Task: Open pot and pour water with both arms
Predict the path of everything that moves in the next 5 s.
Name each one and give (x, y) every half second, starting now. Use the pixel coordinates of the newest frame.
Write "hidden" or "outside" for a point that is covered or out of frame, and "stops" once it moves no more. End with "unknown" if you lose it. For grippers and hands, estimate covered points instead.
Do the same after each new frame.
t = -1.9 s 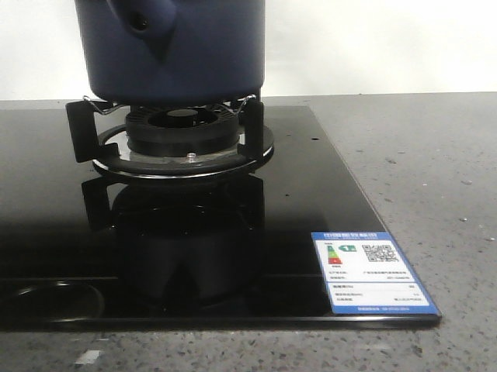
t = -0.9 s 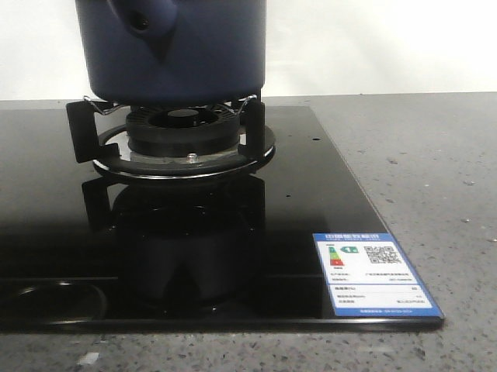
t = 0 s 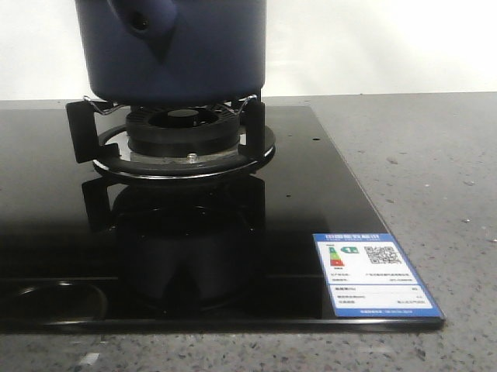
light blue bowl: hidden hidden (409, 0) (452, 97) (450, 103) (450, 107) (451, 109) (453, 111) (453, 113) stops

